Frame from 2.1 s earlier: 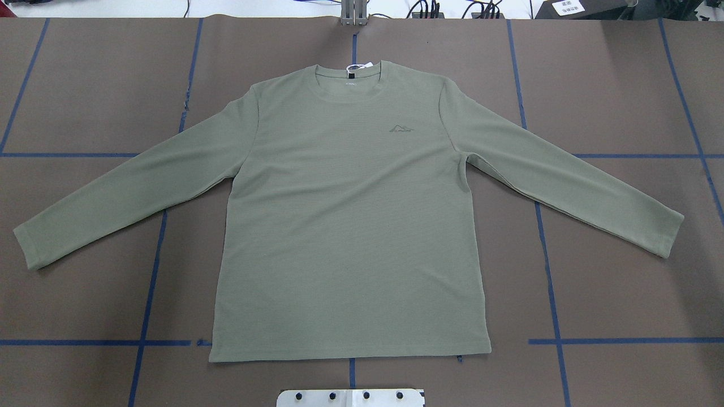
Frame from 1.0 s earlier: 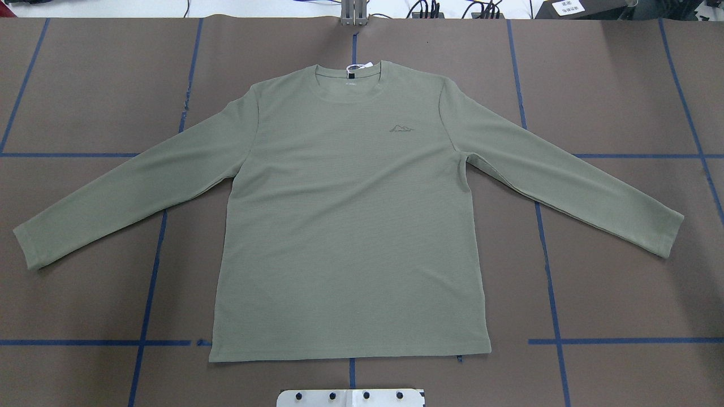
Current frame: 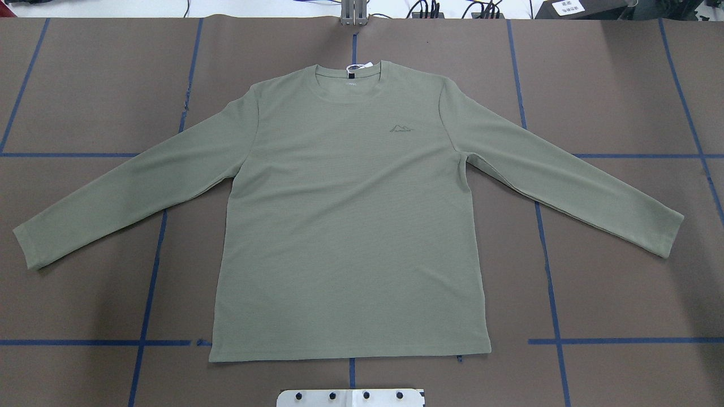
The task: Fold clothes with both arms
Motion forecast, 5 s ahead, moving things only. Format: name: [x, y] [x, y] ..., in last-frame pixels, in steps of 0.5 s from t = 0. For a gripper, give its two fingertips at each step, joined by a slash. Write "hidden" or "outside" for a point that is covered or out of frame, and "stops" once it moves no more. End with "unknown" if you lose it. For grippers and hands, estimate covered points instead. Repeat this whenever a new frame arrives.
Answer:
robot's right gripper: outside outside [708, 176]/outside [681, 185]/[707, 190] [663, 201]/[688, 204] [663, 208]/[688, 211] [663, 212]/[688, 214] [663, 212]/[684, 214] [668, 211]/[670, 211] [654, 193]/[656, 193] [625, 144]/[627, 144]

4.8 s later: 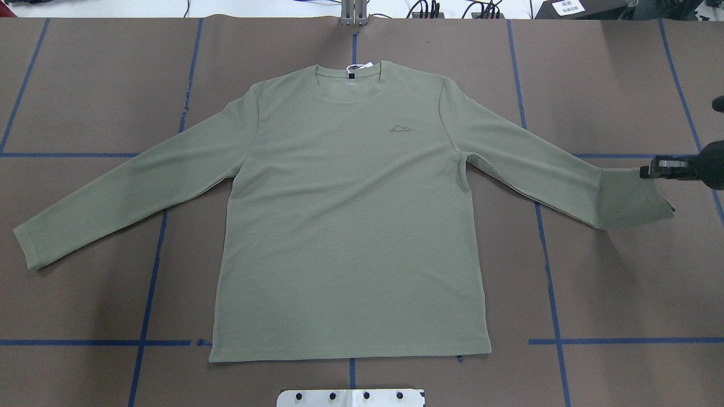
green long-sleeve shirt: [347, 211] [331, 210] [325, 212] [320, 214] [315, 216] stops
robot's left gripper: outside outside outside outside outside outside outside outside outside outside [1, 220]/[38, 242]
robot's right gripper: [641, 172]/[642, 172] [576, 81]/[578, 81] [411, 22]/[412, 23] [313, 59]/[314, 60] [253, 74]/[255, 74] [231, 86]/[242, 91] [231, 70]/[260, 84] [295, 14]/[344, 27] [461, 23]/[511, 23] [608, 62]/[655, 53] [649, 88]/[696, 79]

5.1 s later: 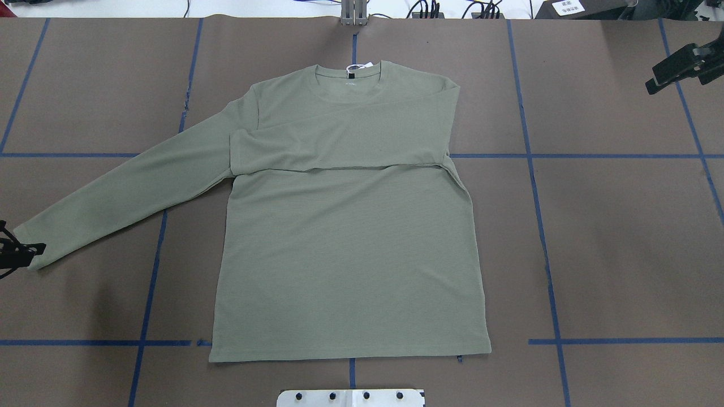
green long-sleeve shirt: [313, 217] [313, 217] [313, 217] [313, 217] [313, 217] [313, 217] [319, 216] [327, 215] [337, 212] [345, 210] [349, 214]
robot's left gripper: [5, 225]/[42, 246] [14, 241]/[50, 263] [16, 245]/[48, 268] [23, 248]/[49, 268] [31, 253]/[46, 265] [40, 258]/[41, 258] [59, 245]/[60, 246] [105, 164]/[105, 165] [192, 81]/[193, 81] [289, 31]/[290, 32] [383, 69]/[383, 69]

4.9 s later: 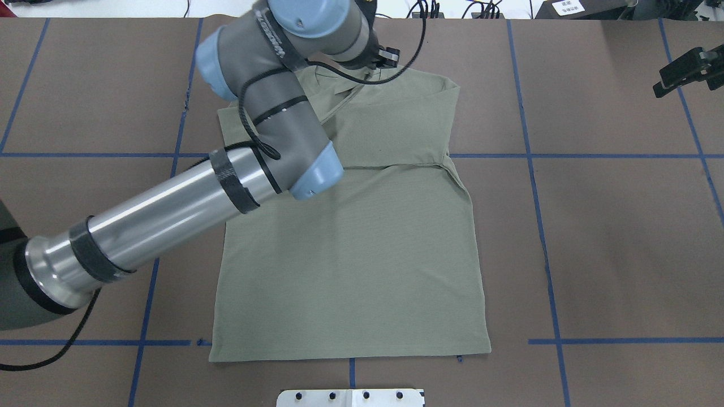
robot's left gripper: [372, 62]/[372, 62] [426, 102]/[426, 103] [417, 109]/[442, 115] [324, 76]/[365, 94] [180, 43]/[216, 71] [106, 50]/[139, 79] [99, 57]/[132, 85] stops
robot's right gripper: [657, 93]/[706, 86] [660, 92]/[709, 85] [657, 89]/[707, 81] [599, 72]/[649, 66] [475, 82]/[524, 79] [392, 108]/[432, 105] [373, 130]/[403, 125] [376, 139]/[402, 133] [378, 143]/[400, 137] [378, 145]/[398, 140] [387, 142]/[388, 142]

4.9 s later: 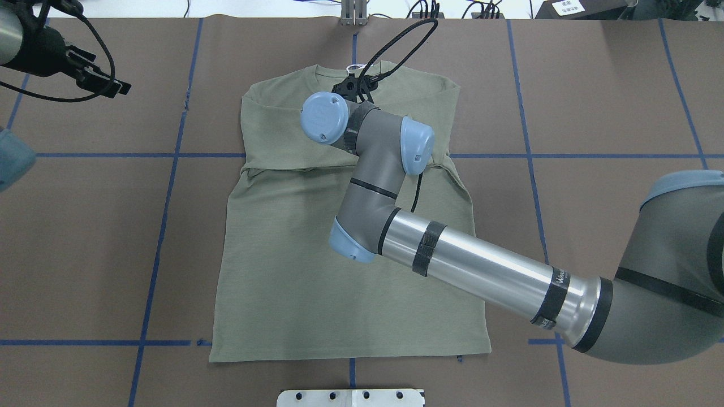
robot's left gripper: [95, 61]/[128, 89] [96, 61]/[129, 89] [97, 61]/[130, 88] [98, 60]/[131, 87] [98, 60]/[132, 86] [105, 67]/[142, 86] [147, 137]/[188, 139] [185, 230]/[223, 222] [198, 318]/[233, 303] [203, 339]/[229, 324] [202, 347]/[228, 333]
robot's right gripper: [388, 142]/[388, 142] [384, 137]/[385, 137] [420, 126]/[420, 126] [450, 114]/[450, 114] [441, 114]/[452, 110] [420, 116]/[460, 111] [460, 152]/[503, 165] [494, 226]/[531, 248] [494, 279]/[527, 304] [494, 286]/[527, 312] [493, 287]/[526, 313]

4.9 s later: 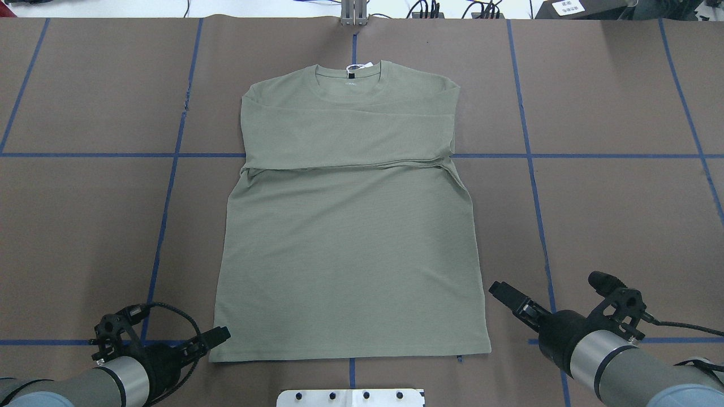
robot's left gripper: [202, 346]/[228, 331] [205, 352]/[232, 338] [209, 352]/[235, 339] [210, 355]/[236, 342] [219, 357]/[232, 350] [226, 357]/[228, 356] [234, 352]/[235, 351] [245, 350]/[246, 350] [252, 351]/[253, 350] stops
robot's right gripper: [493, 287]/[526, 313] [493, 289]/[526, 315] [493, 289]/[526, 315] [493, 289]/[526, 315] [493, 290]/[526, 315] [493, 291]/[525, 317] [498, 298]/[524, 320] [478, 311]/[504, 332] [469, 322]/[496, 342] [469, 327]/[495, 346] [473, 330]/[497, 347]

